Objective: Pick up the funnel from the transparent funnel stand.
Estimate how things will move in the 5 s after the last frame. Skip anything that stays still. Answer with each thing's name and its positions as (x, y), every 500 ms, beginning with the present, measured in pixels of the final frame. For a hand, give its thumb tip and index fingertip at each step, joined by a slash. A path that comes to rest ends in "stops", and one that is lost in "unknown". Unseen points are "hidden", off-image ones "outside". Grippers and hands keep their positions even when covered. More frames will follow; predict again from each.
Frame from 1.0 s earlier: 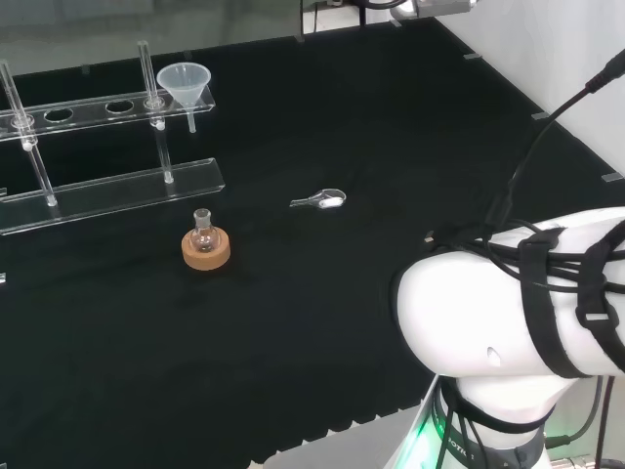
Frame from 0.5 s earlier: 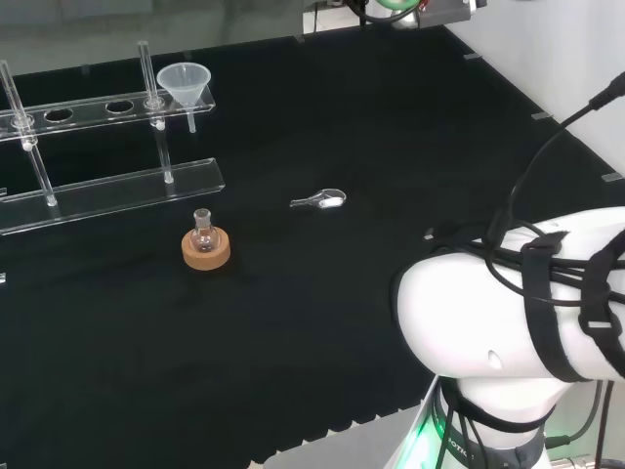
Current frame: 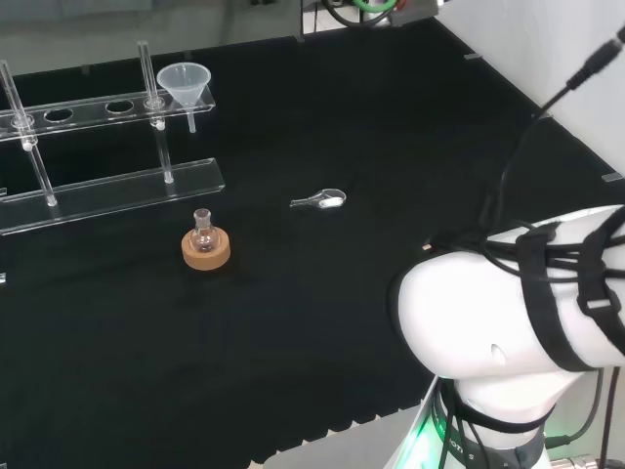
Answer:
five-fingered robot hand: (255, 1)/(266, 0) (230, 4)/(240, 0) (212, 12)/(221, 0) (195, 17)/(203, 0) (172, 25)/(180, 0) (135, 46)/(144, 0) (123, 60)/(132, 0) (127, 76)/(137, 9) (136, 91)/(146, 24) (146, 105)/(156, 39) (153, 111)/(165, 51)

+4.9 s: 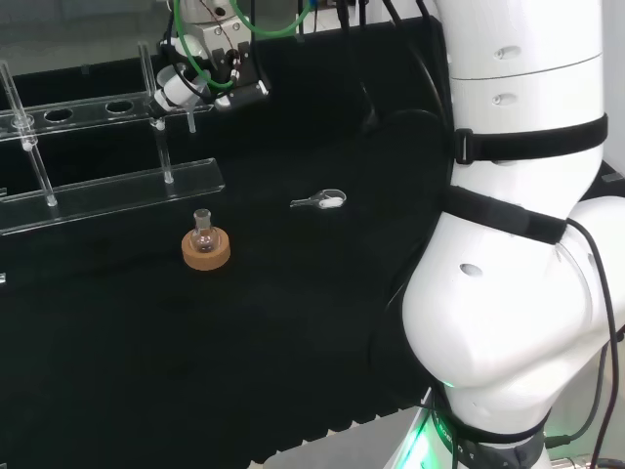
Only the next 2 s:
translucent plastic funnel: (186, 88) (186, 93) (187, 95) (186, 88) (180, 66)
five-fingered robot hand: (152, 111)/(163, 49) (158, 110)/(174, 59) (169, 109)/(181, 64) (173, 107)/(183, 59) (165, 91)/(179, 40)

